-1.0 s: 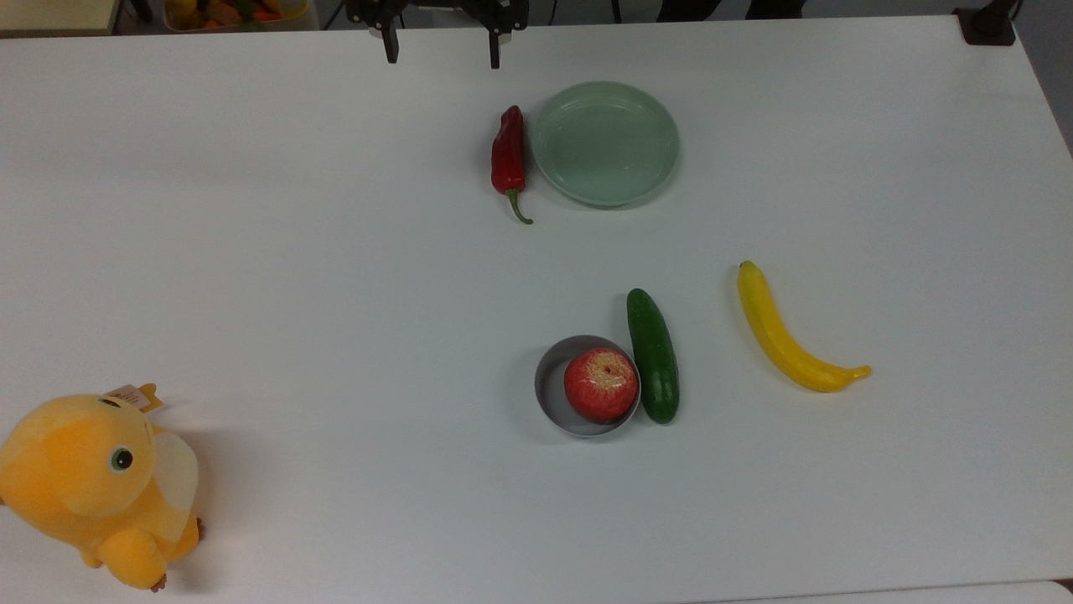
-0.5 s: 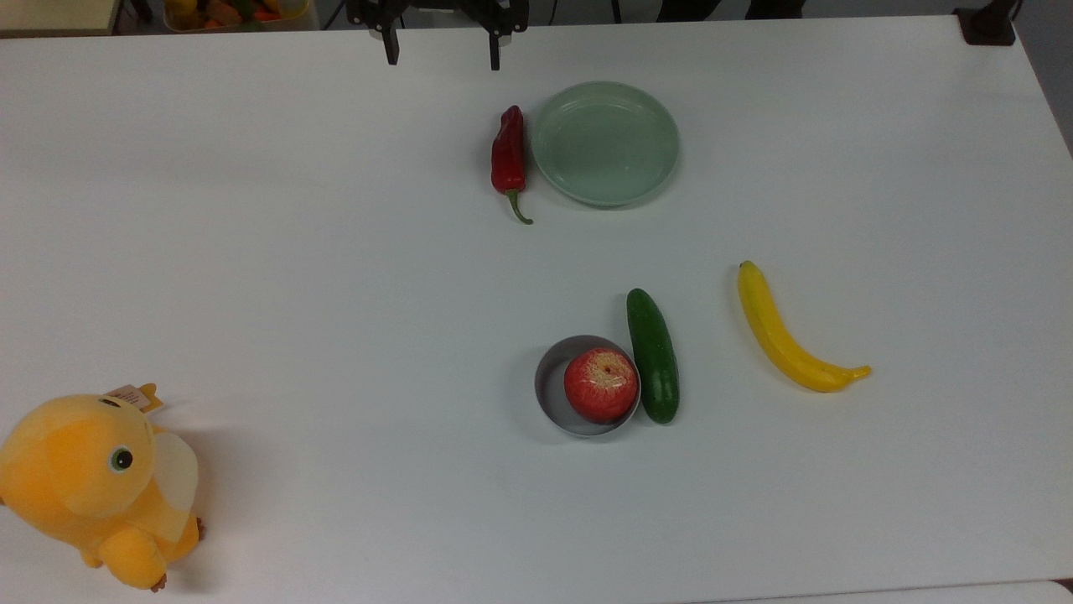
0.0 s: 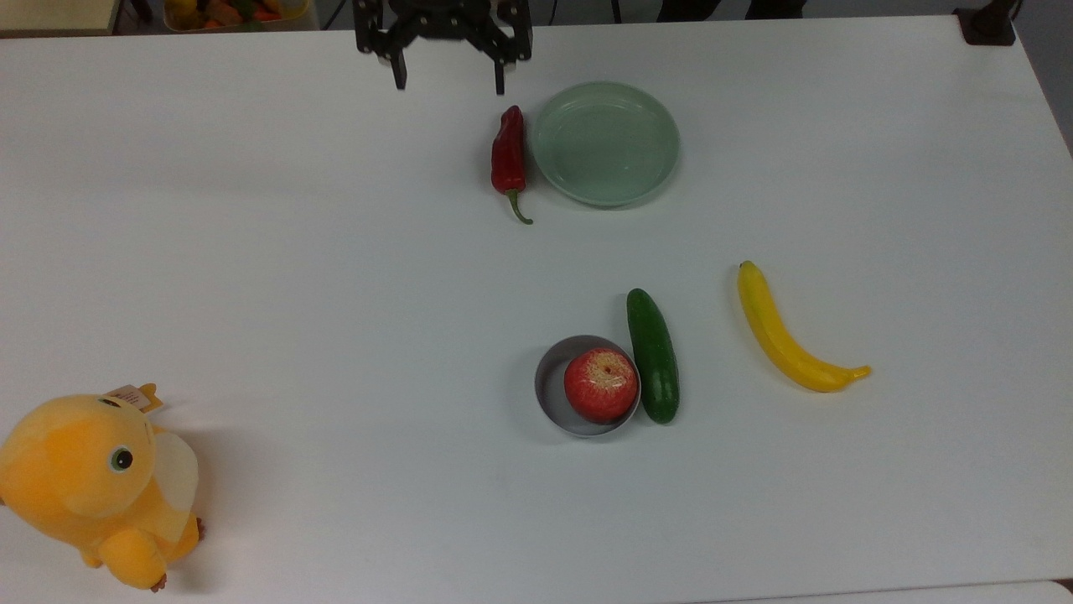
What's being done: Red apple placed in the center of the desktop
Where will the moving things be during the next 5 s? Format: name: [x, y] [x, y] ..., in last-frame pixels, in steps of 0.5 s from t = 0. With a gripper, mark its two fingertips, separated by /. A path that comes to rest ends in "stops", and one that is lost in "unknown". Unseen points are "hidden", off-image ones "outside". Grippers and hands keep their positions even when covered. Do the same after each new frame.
red apple: [600, 384] [600, 384] [600, 384] [600, 384] [600, 384] [600, 384] [601, 385] [601, 386] [596, 385] [590, 378] [556, 345]
gripper: [406, 85]/[495, 89] [445, 187]/[535, 187] [538, 297]/[626, 287] [583, 360]/[668, 349] [583, 391]/[664, 380] [582, 392]/[661, 381] [575, 395]/[652, 383] [581, 399]/[643, 388] [575, 400]/[631, 391] [570, 393]/[629, 385] [529, 355]/[594, 353]

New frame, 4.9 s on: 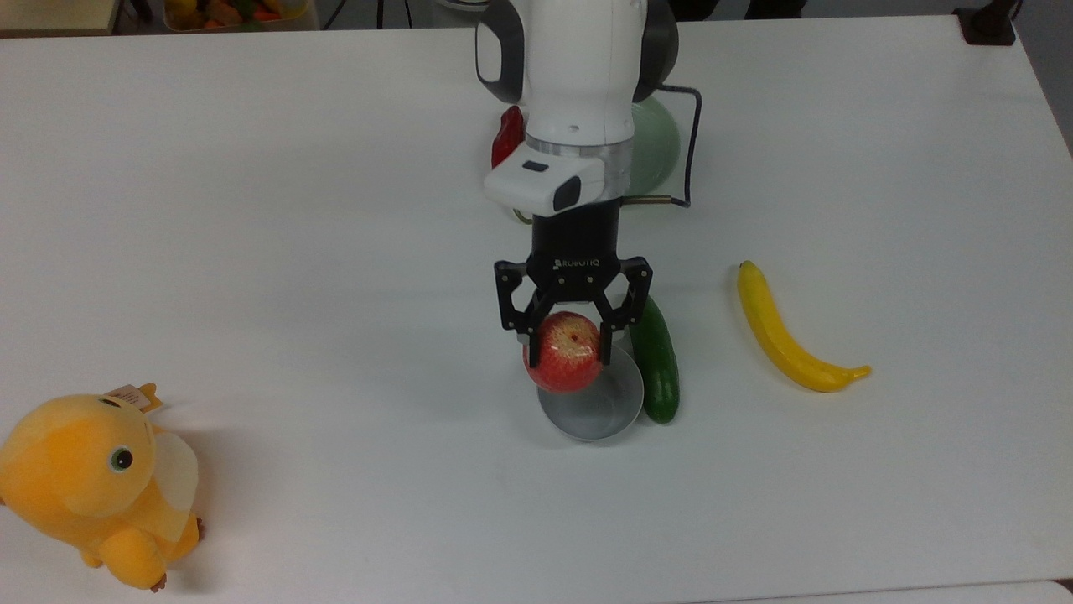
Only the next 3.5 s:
red apple: [563, 352] [506, 292] [460, 223] [425, 213] [394, 231] [377, 231] [376, 219] [379, 220]
gripper: [535, 361]/[600, 359] [474, 299]/[542, 303] [426, 228]/[489, 238] [396, 219]/[451, 230] [365, 236]/[416, 248] [349, 241]/[401, 255] [334, 231]/[406, 250] [315, 138]/[395, 164]

